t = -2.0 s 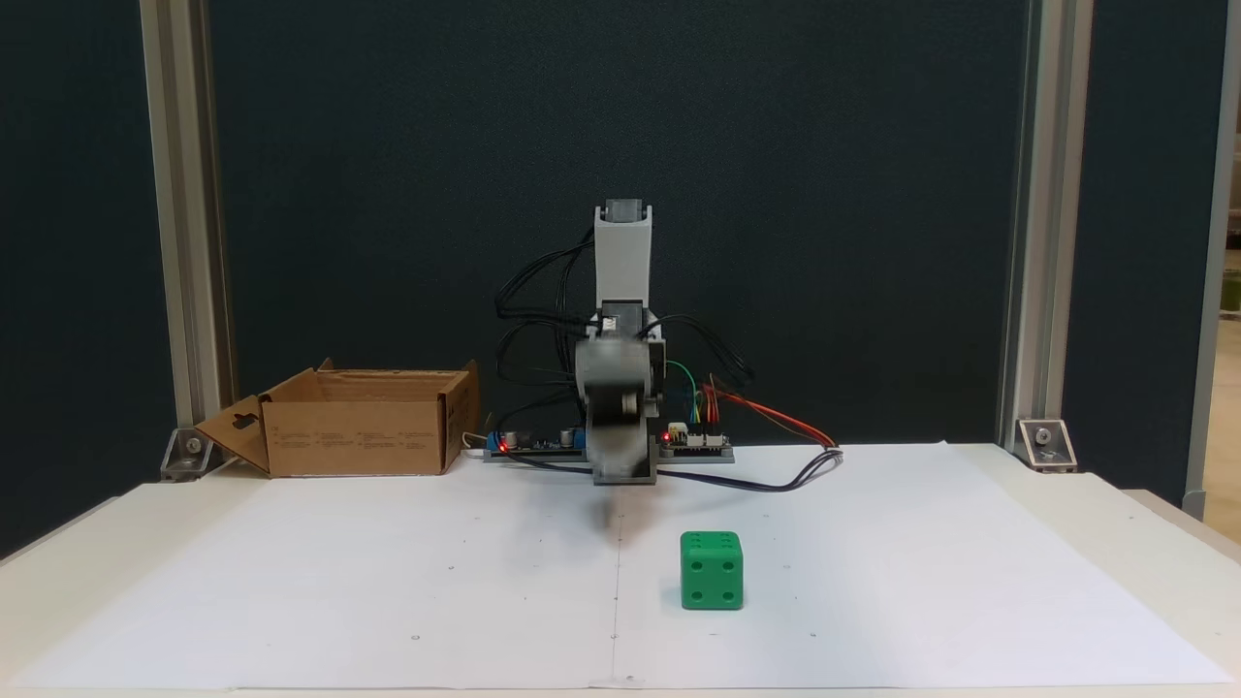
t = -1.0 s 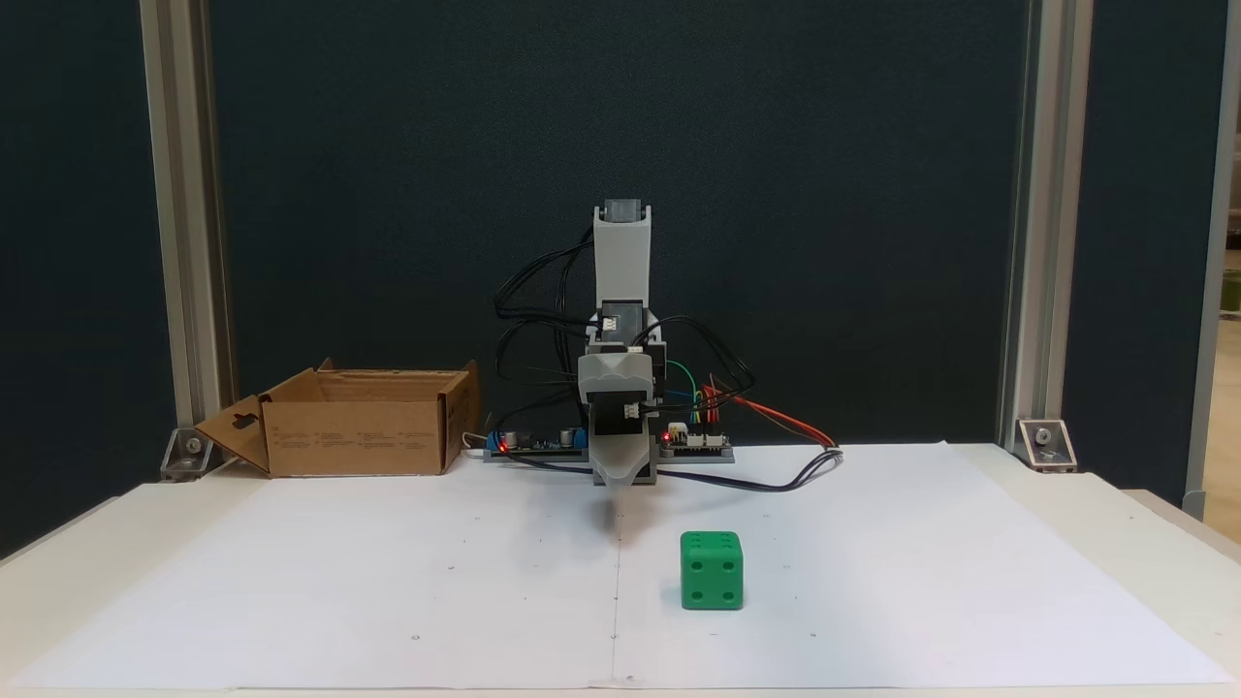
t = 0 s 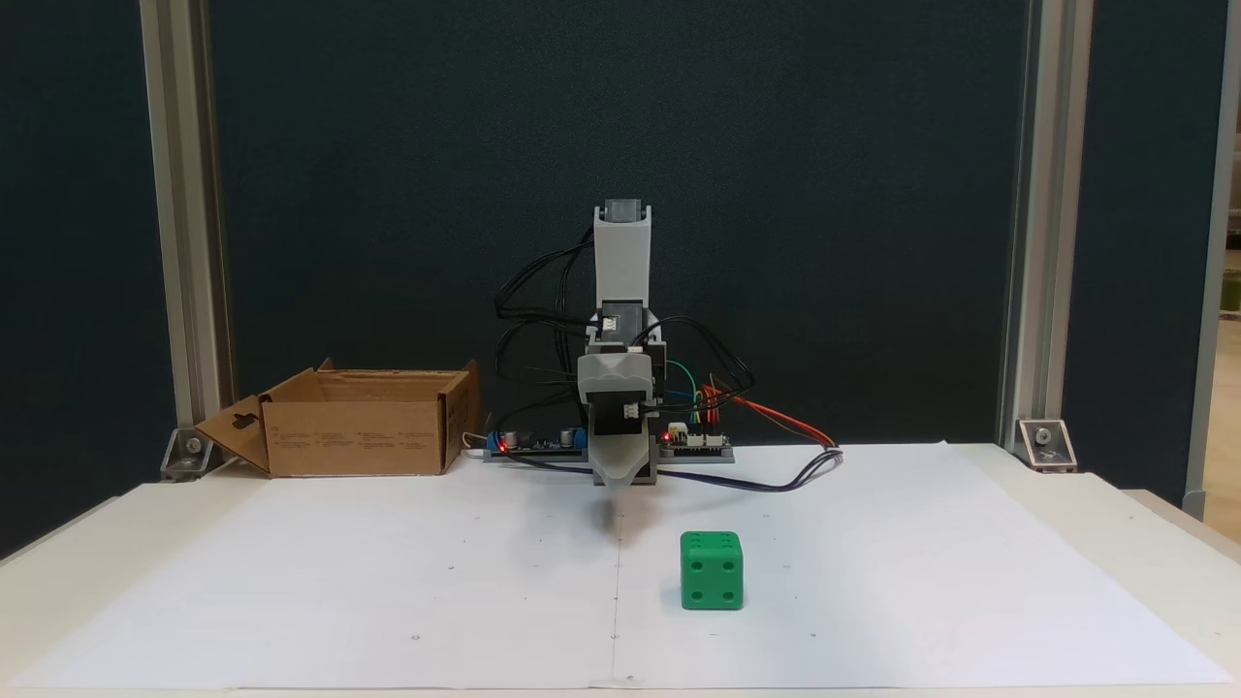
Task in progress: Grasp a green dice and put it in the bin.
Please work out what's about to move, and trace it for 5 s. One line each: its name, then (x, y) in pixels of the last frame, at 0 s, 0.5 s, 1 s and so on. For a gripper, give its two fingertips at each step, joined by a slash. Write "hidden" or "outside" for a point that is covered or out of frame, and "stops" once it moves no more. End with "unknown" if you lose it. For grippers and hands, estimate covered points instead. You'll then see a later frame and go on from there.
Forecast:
gripper: (620, 399)/(624, 472) (605, 393)/(612, 459) (677, 380)/(686, 413) (679, 439)/(686, 420) (689, 494)/(702, 465) (701, 523)/(713, 493) (701, 545)/(713, 511) (700, 568)/(712, 528) (701, 594)/(713, 553) (710, 599)/(718, 555) (713, 616)/(720, 571)

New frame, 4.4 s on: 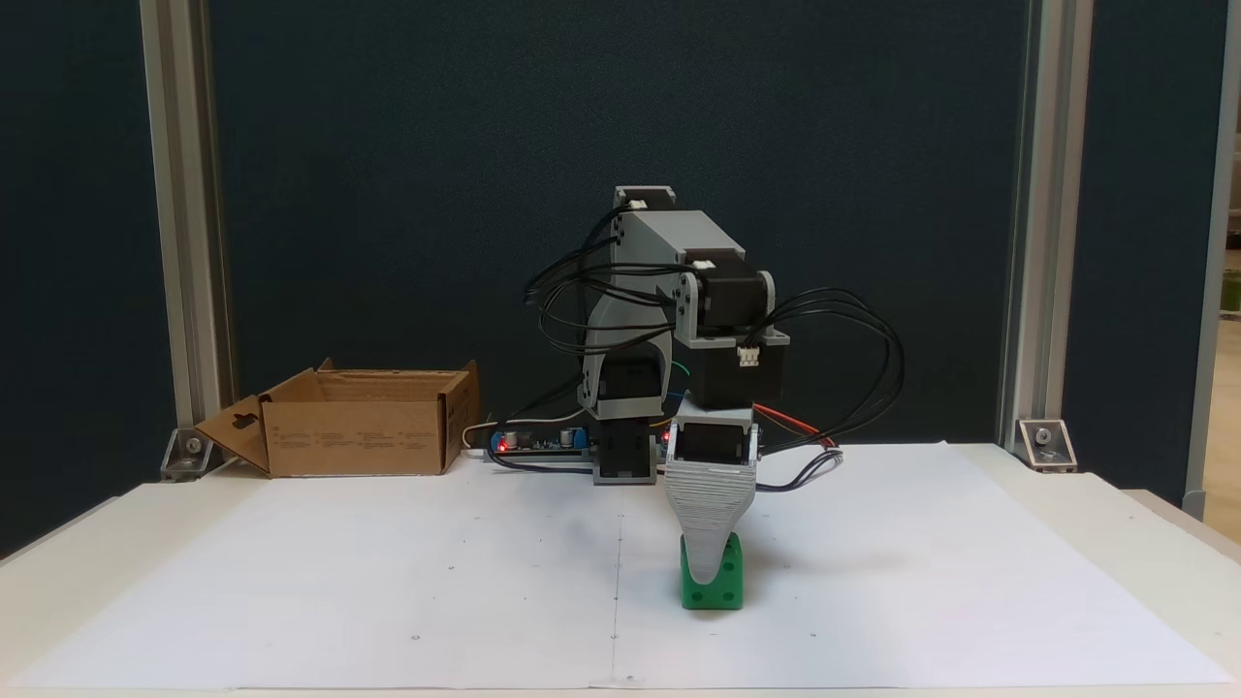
green dice: (712, 570) (712, 570) (712, 570) (710, 568) (707, 541) (678, 426) (522, 326) (382, 304) (360, 359) hidden hidden
gripper: (710, 599)/(718, 555) (713, 615)/(720, 570) (711, 619)/(719, 574) (707, 628)/(716, 582) (702, 616)/(708, 592) (702, 456)/(708, 448) (487, 338)/(518, 350) (306, 280)/(341, 297) (355, 391)/(386, 396) (327, 378)/(357, 387) (292, 350)/(352, 374)

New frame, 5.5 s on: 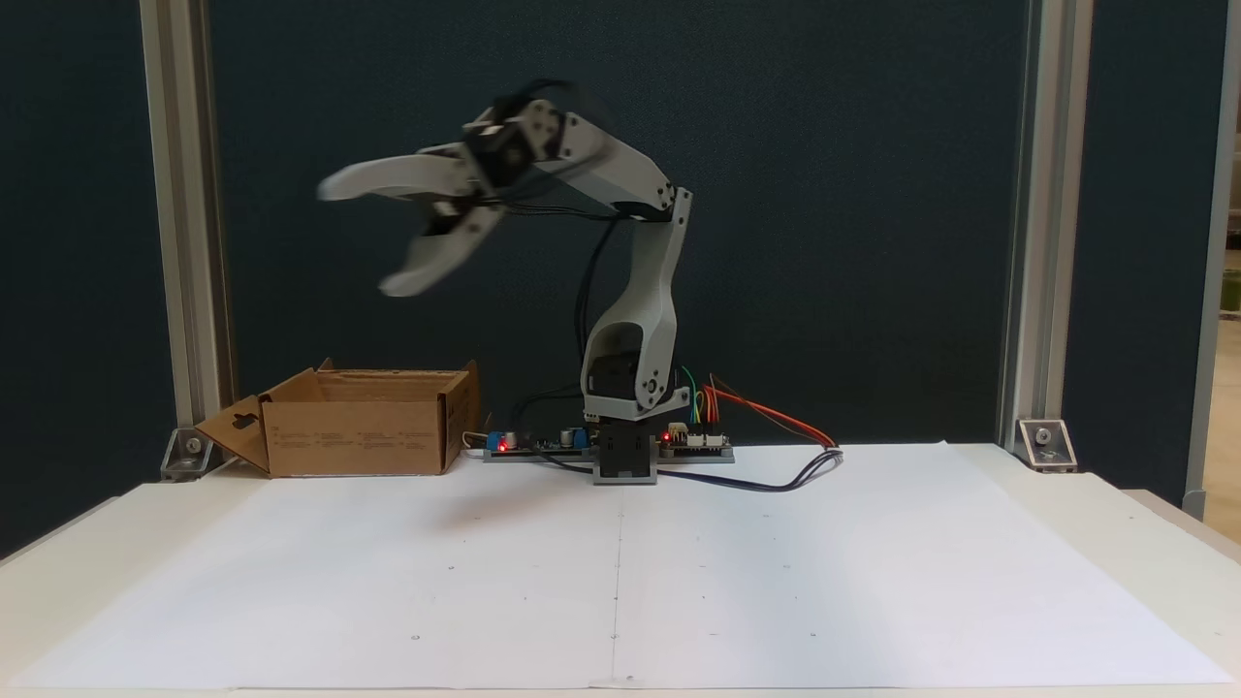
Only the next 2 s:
gripper: (332, 192)/(383, 264) (594, 272)/(604, 346) (586, 404)/(596, 467) (590, 333)/(597, 412) (595, 257)/(598, 337)

